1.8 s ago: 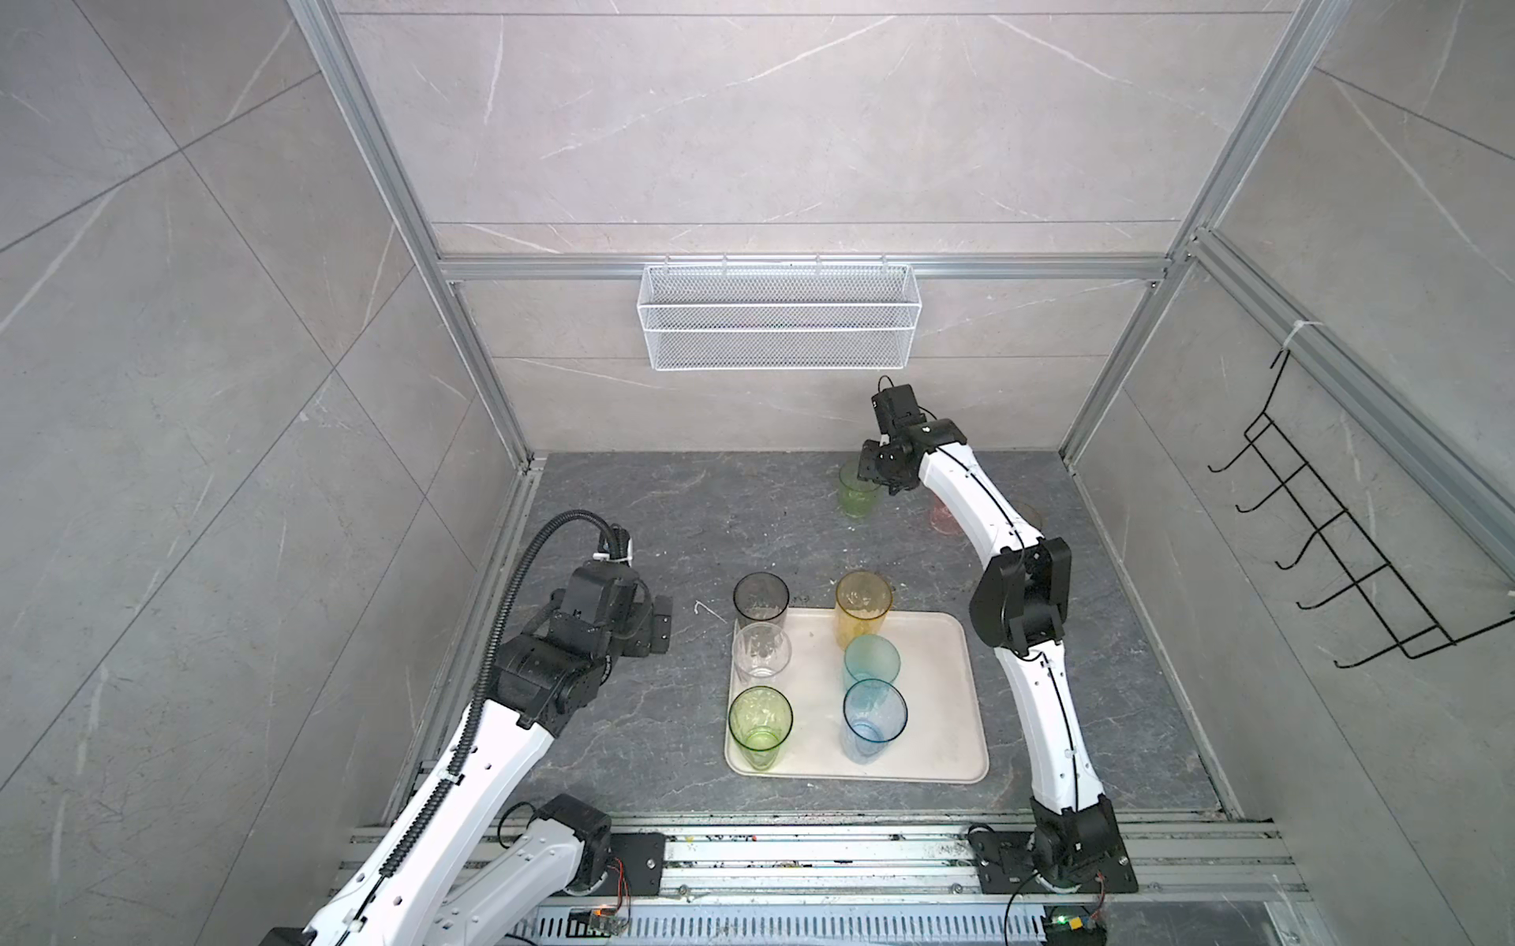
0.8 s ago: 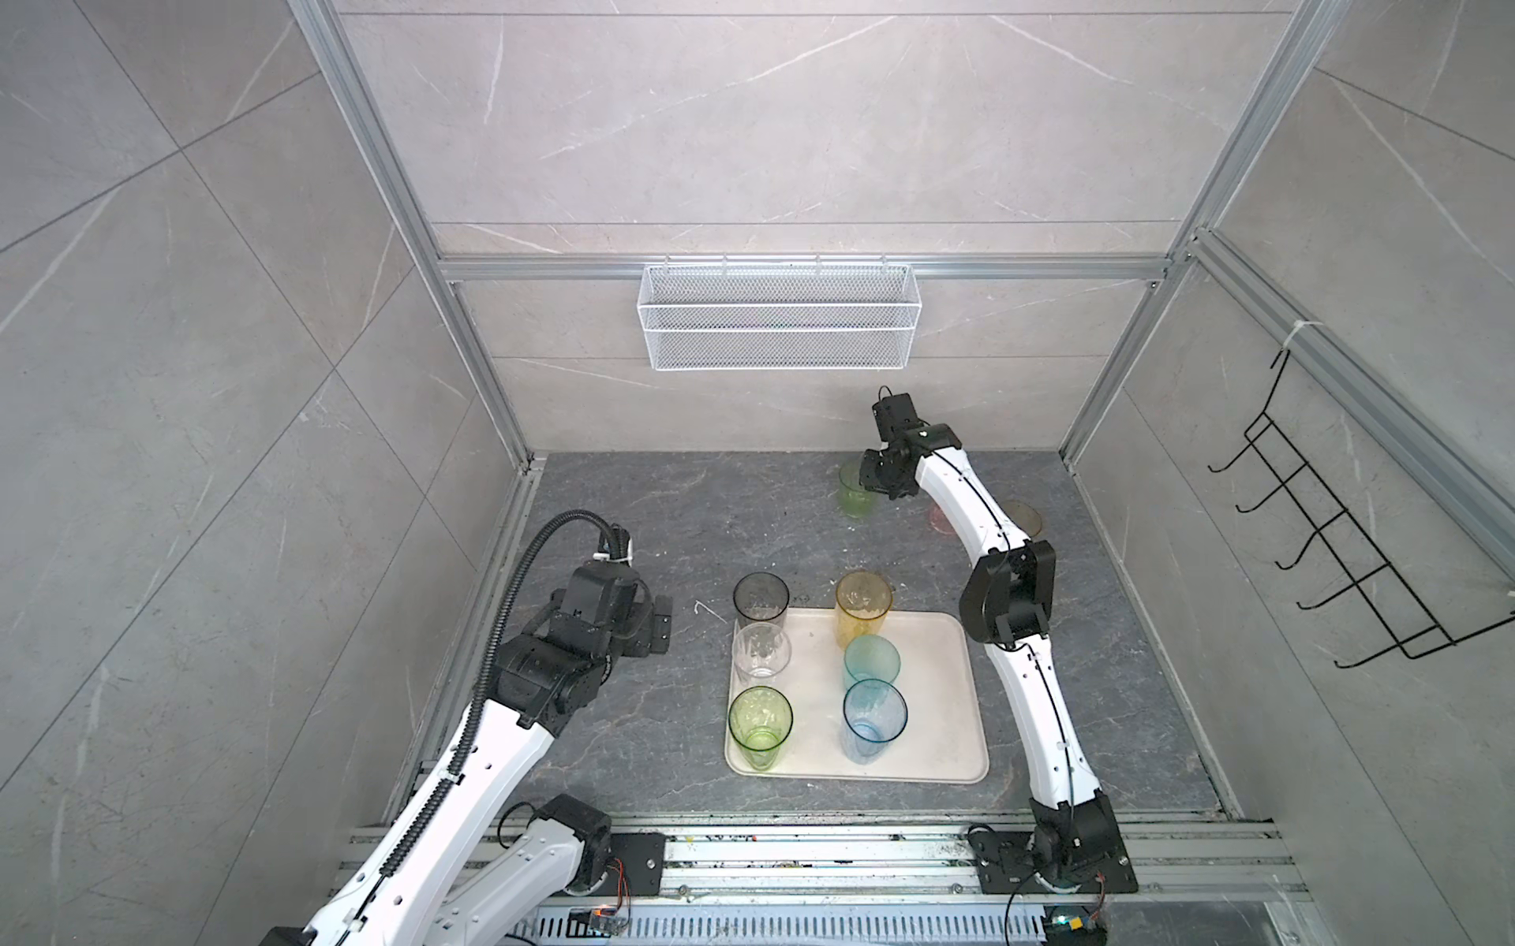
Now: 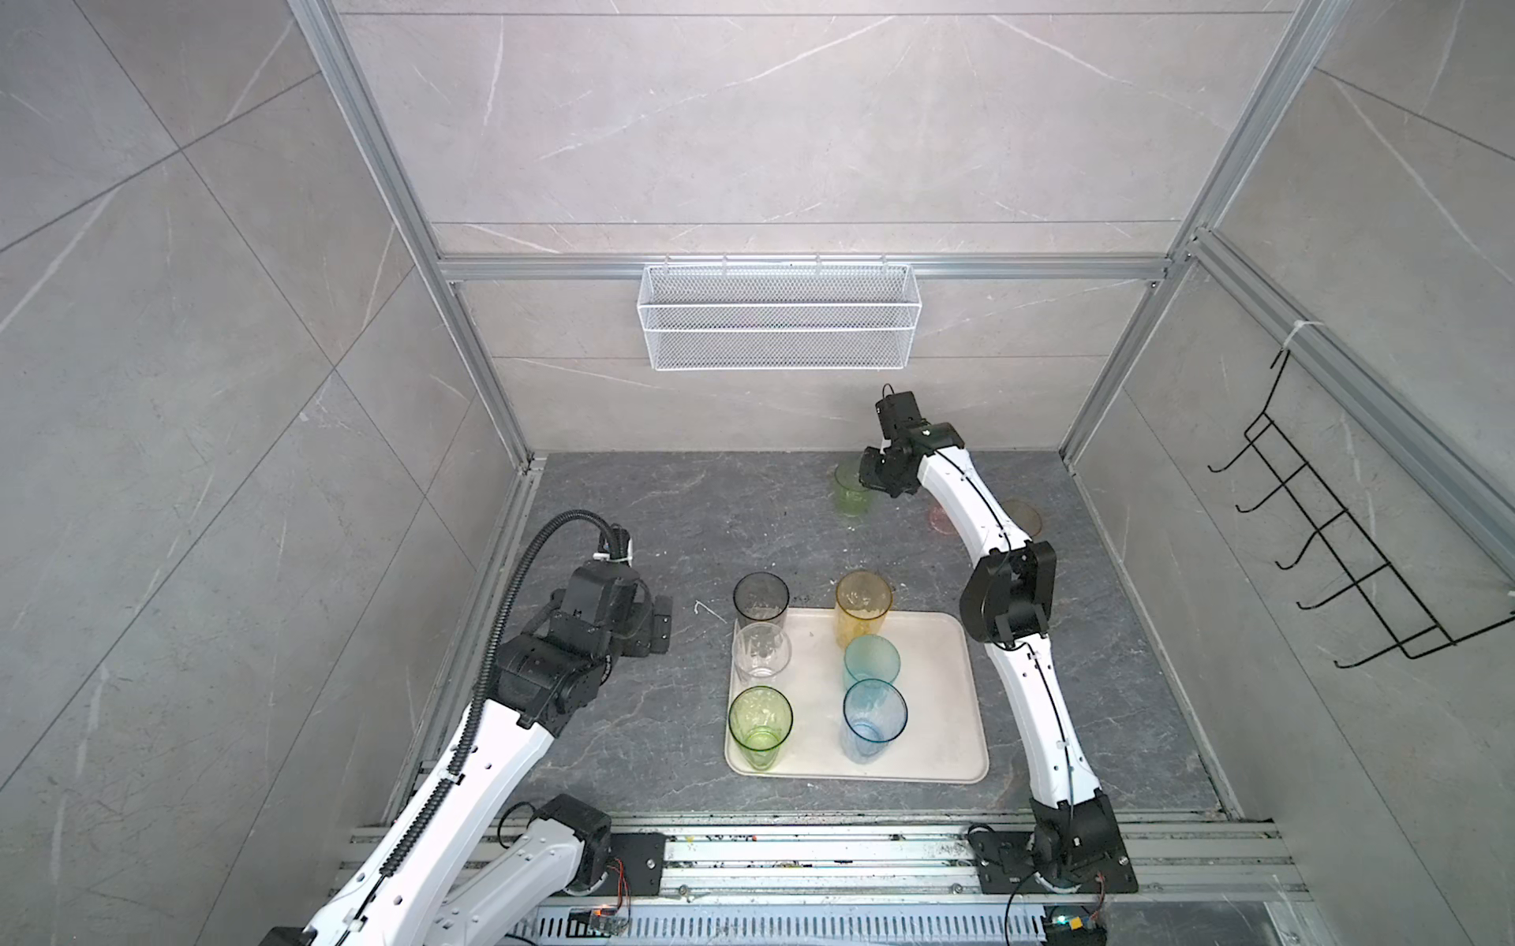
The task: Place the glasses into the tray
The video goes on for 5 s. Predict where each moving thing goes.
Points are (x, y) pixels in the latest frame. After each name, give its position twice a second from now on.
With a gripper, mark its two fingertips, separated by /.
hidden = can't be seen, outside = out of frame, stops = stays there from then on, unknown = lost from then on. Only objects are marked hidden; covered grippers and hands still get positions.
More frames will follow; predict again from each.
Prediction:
short green glass: (852, 490) (852, 490) (850, 485) (862, 482) (892, 503) (923, 541) (938, 594) (940, 617) stops
robot's right gripper: (870, 480)/(878, 482) (867, 482)/(876, 484) (871, 487)/(873, 487) (882, 484)/(884, 484) (911, 502)/(913, 503) (953, 541)/(955, 541) (962, 597)/(965, 597) (965, 626)/(967, 627) stops

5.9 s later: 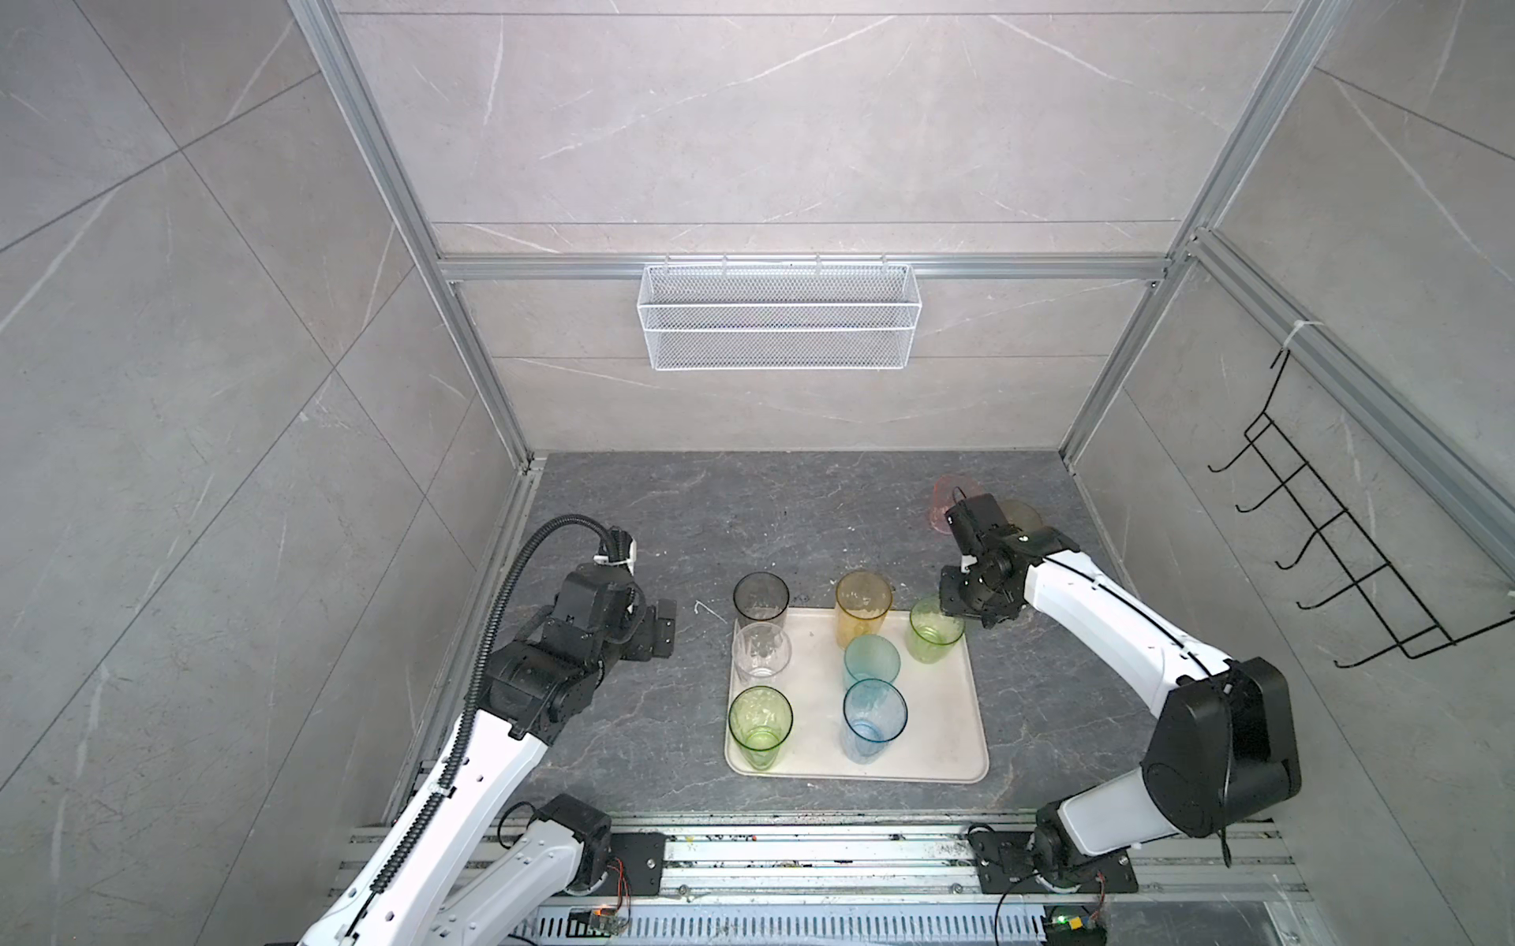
robot's right gripper: (951, 605)/(973, 608) (950, 572)/(977, 576) (960, 541)/(989, 550) (962, 515)/(993, 528) (957, 490)/(988, 506) (956, 483)/(985, 499) (955, 493)/(981, 507) (952, 495)/(973, 507) (950, 499)/(967, 509) (951, 503)/(961, 509) (954, 517)/(957, 519)

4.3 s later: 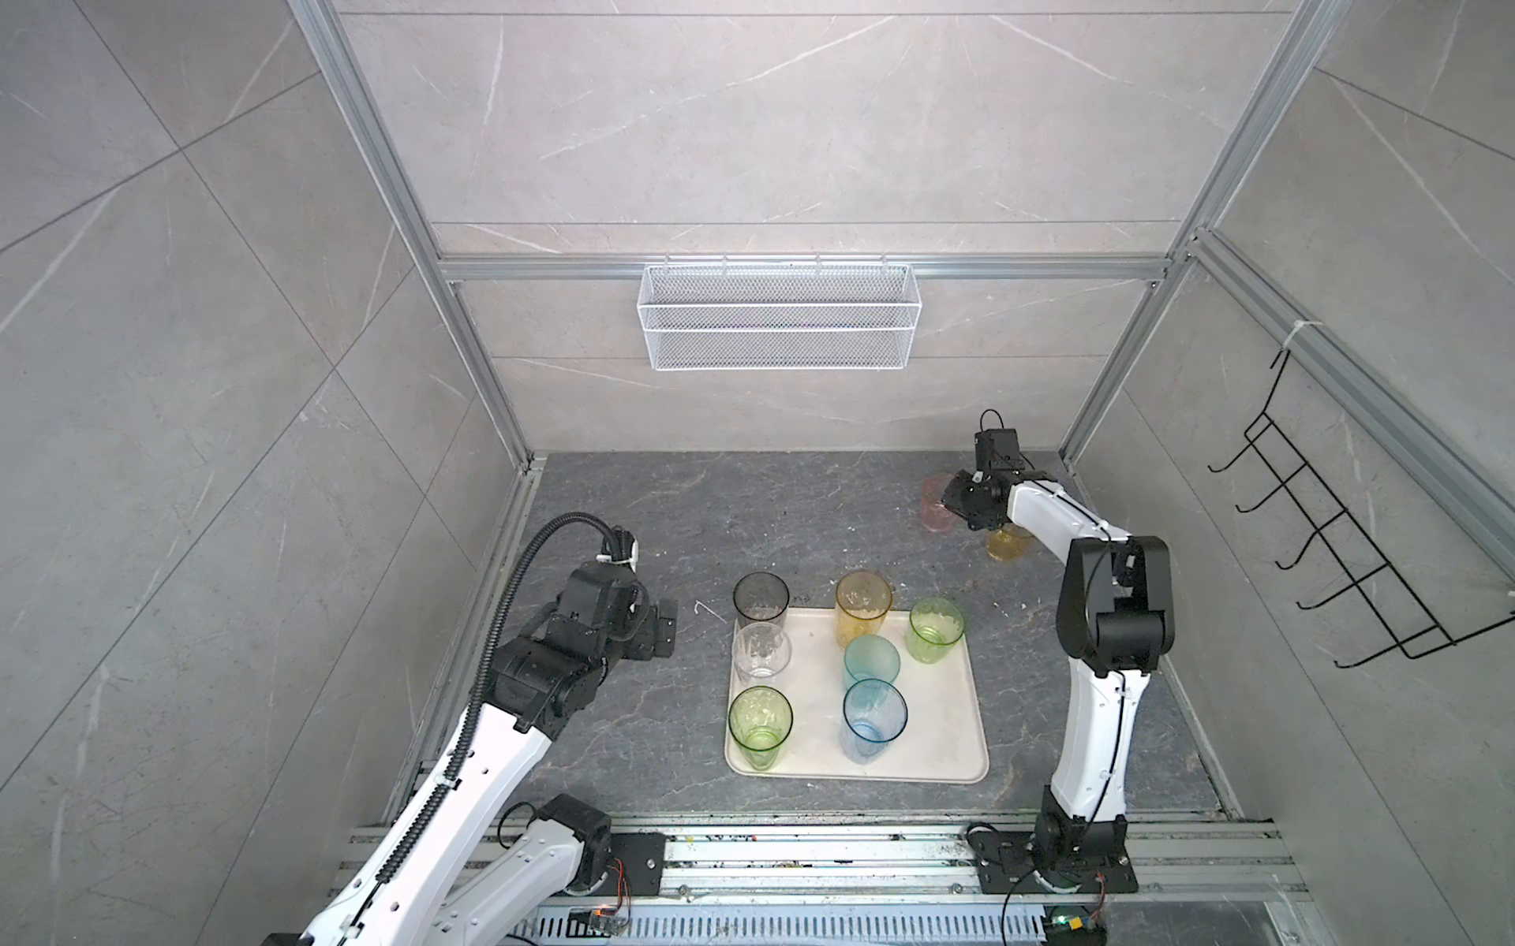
pink glass: (940, 501) (942, 502) (944, 504) (960, 510) (986, 538) (993, 583) (988, 631) (979, 667) (963, 677) (949, 678) (941, 674)
robot's right gripper: (951, 501)/(962, 508) (953, 511)/(958, 514) (961, 513)/(964, 514) (978, 519)/(980, 520) (1009, 547)/(1012, 548) (1023, 592)/(1026, 593) (1013, 639)/(1016, 640) (1003, 681)/(1006, 682) (984, 688)/(987, 689) (968, 687)/(971, 687) (959, 684)/(962, 684)

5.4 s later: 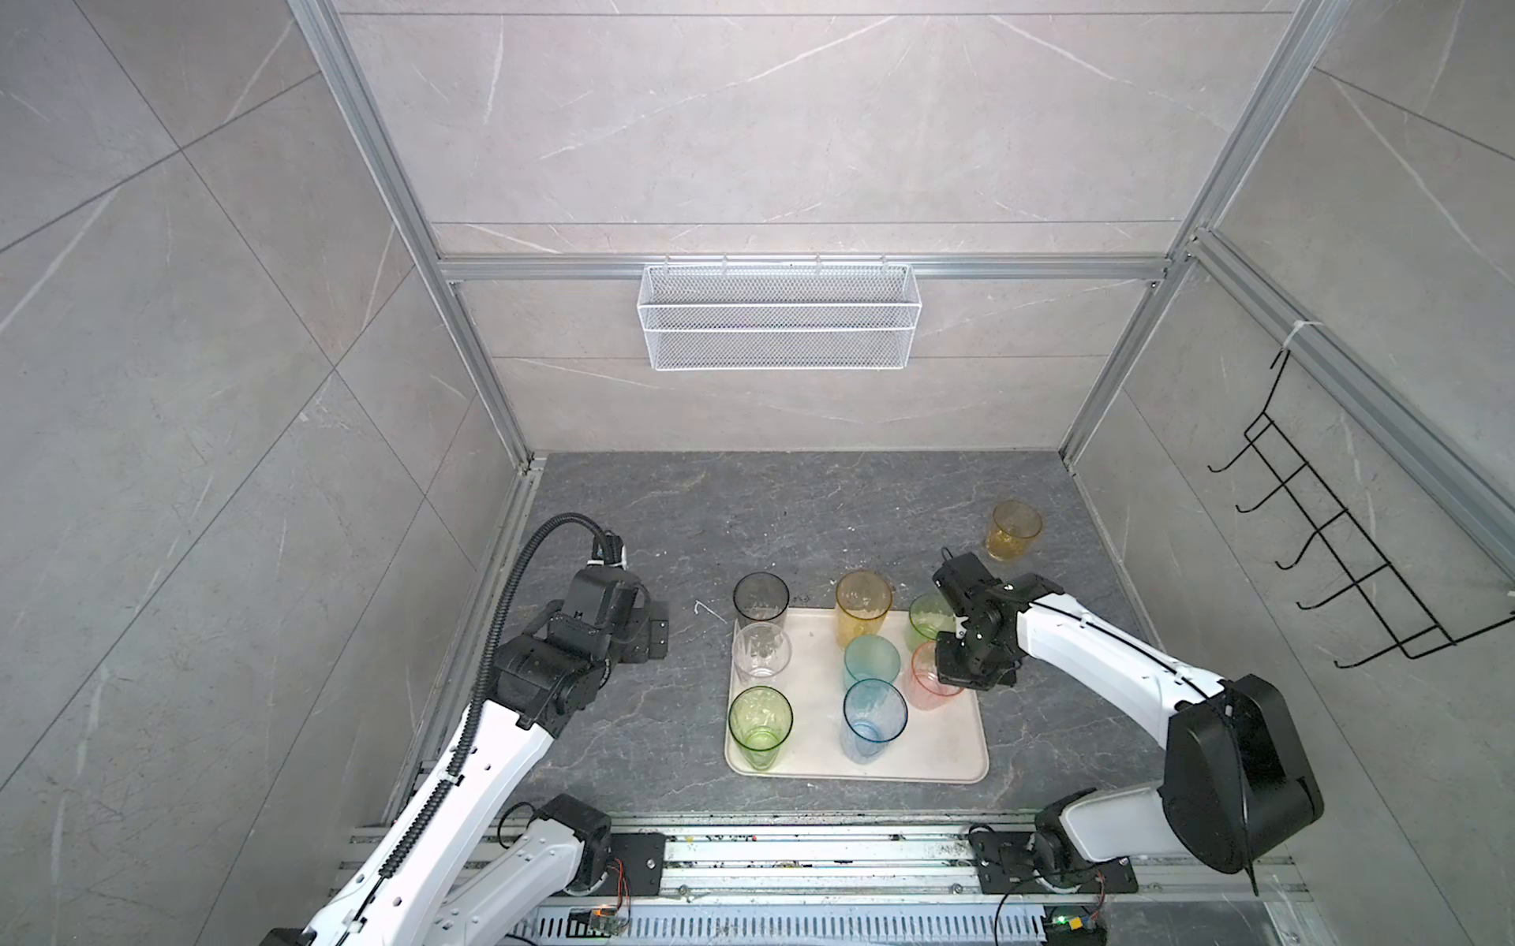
robot's right gripper: (956, 682)/(959, 682) (951, 677)/(969, 679) (953, 646)/(978, 649) (966, 620)/(1003, 625) (986, 568)/(1029, 579) (1004, 543)/(1043, 561) (1013, 524)/(1048, 546) (1022, 521)/(1053, 546) (1019, 519)/(1048, 543) (1012, 524)/(1037, 545) (1011, 527)/(1028, 542)

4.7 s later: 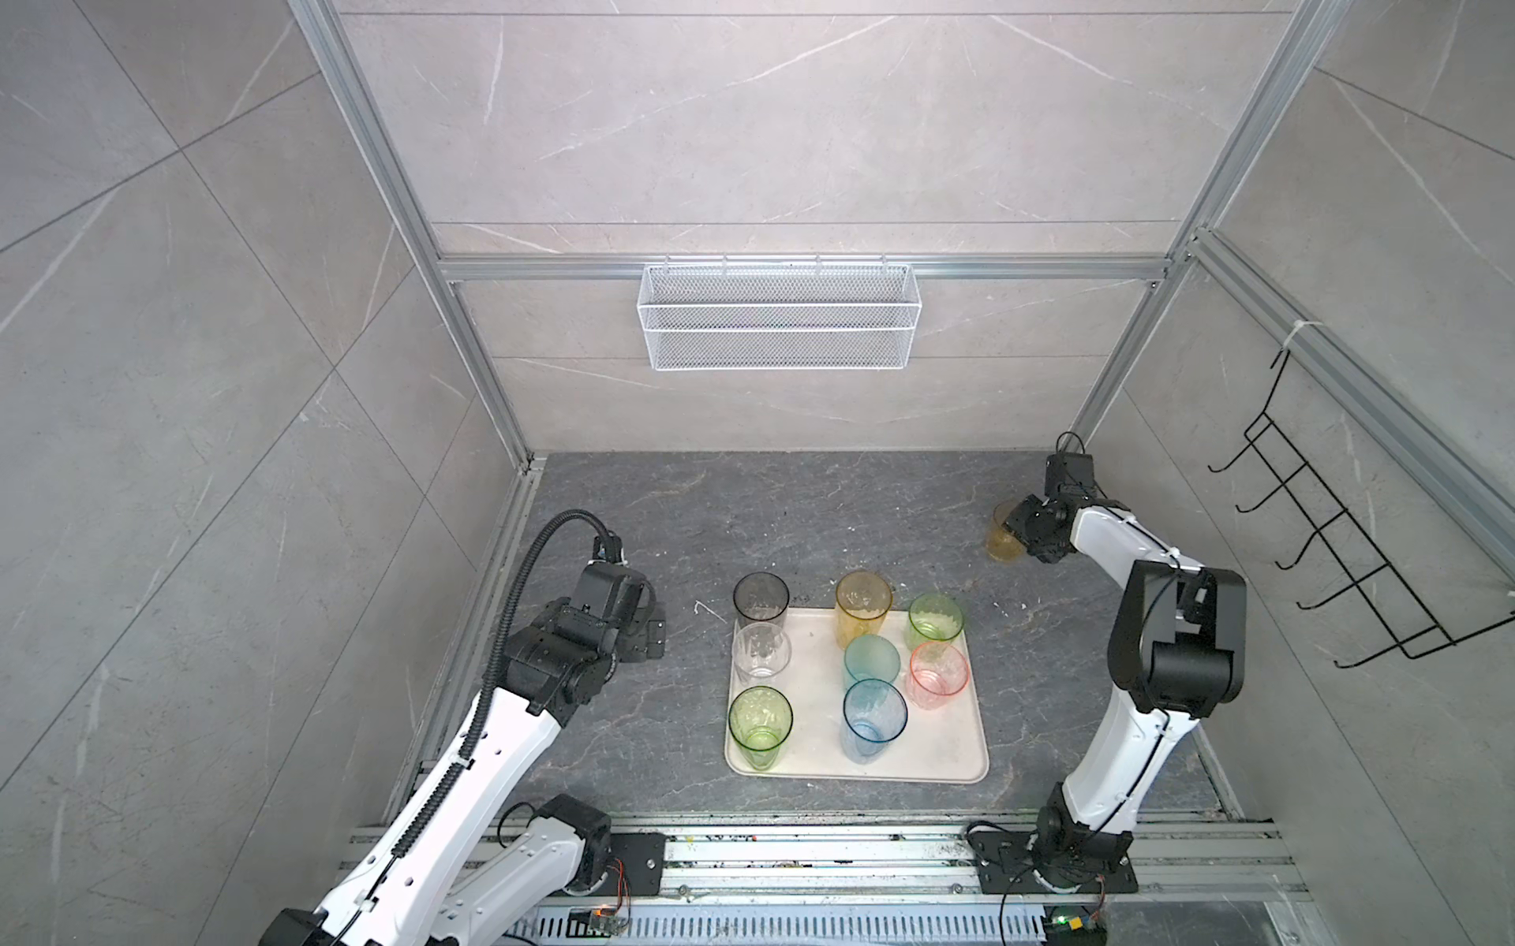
short amber glass: (1011, 530) (1006, 530) (994, 530) (997, 523) (1003, 517) (1010, 525) (1013, 547) (1005, 579) (990, 618) (979, 659) (962, 695)
robot's right gripper: (1012, 524)/(1032, 542) (1010, 528)/(1025, 541) (1011, 531)/(1017, 536) (1012, 537)/(1014, 538) (1021, 530)/(1023, 531) (1029, 533)/(1031, 534) (1036, 561)/(1038, 562) (1028, 593)/(1030, 594) (1014, 624)/(1016, 625) (1007, 663)/(1010, 664) (978, 704)/(981, 704)

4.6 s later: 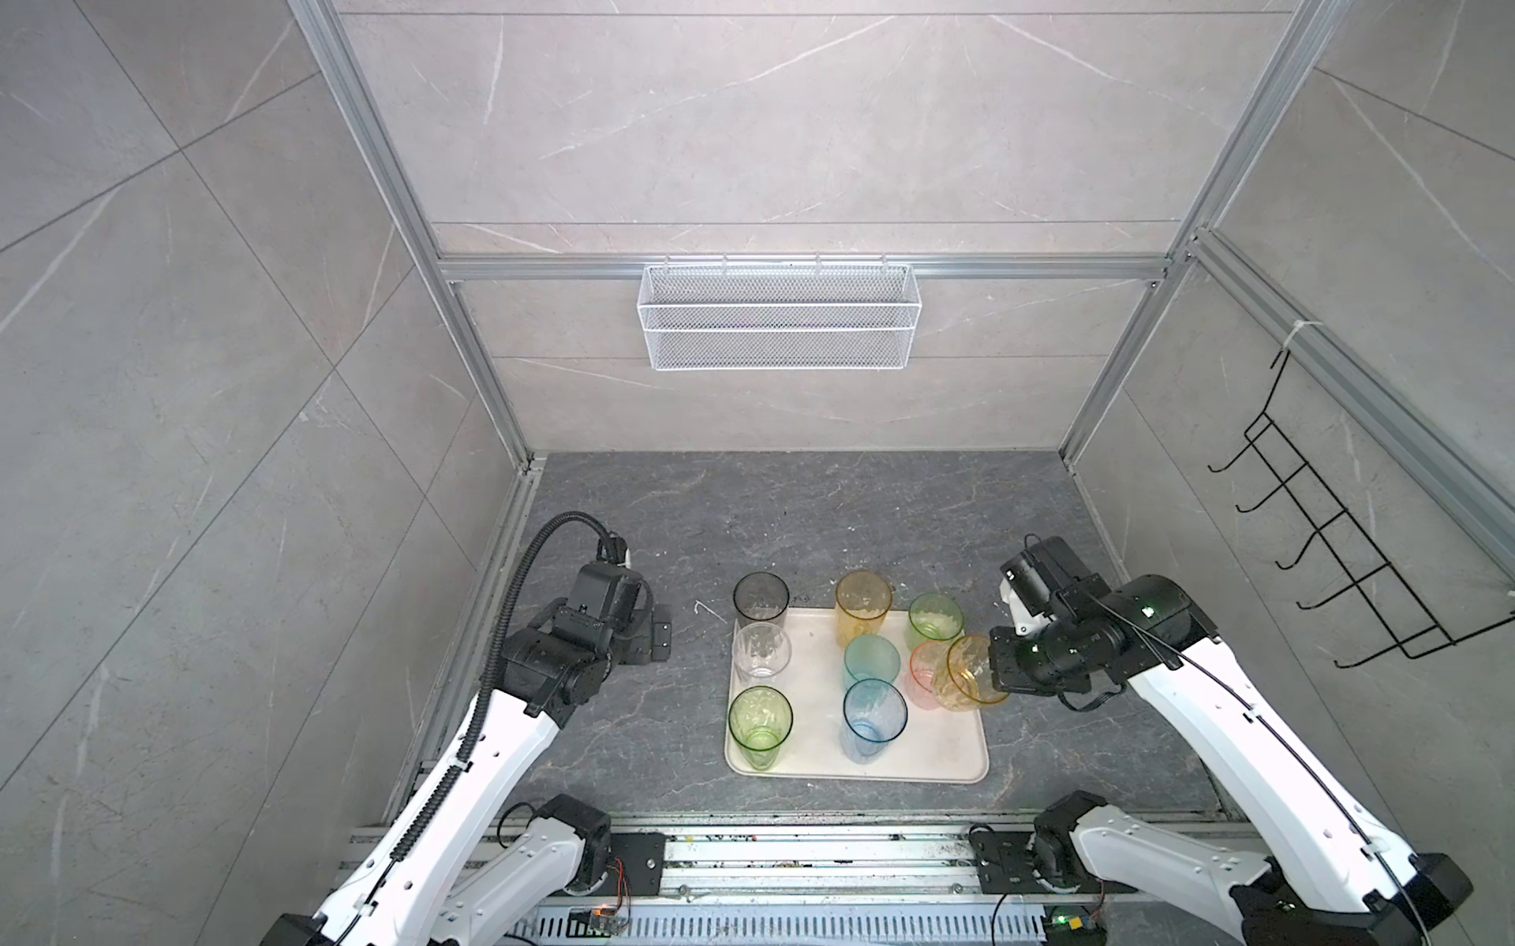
short amber glass: (973, 669) (958, 705) (952, 731) stops
robot's left gripper: (589, 623)/(659, 621) (591, 623)/(661, 622) (592, 624)/(661, 622) (592, 624)/(662, 622) (595, 625)/(664, 623) (596, 625)/(665, 624) (596, 625)/(665, 624) (596, 625)/(665, 624) (590, 616)/(661, 612) (577, 583)/(648, 571) (544, 593)/(608, 576)
robot's right gripper: (1001, 675)/(1003, 676) (975, 714)/(977, 714) (978, 734)/(981, 734) (976, 748)/(978, 748) (974, 746)/(977, 746) (975, 747)/(978, 747) (972, 743)/(975, 744) (965, 736)/(990, 738) (965, 660)/(999, 663) (975, 565)/(1028, 576) (1012, 553)/(1075, 574)

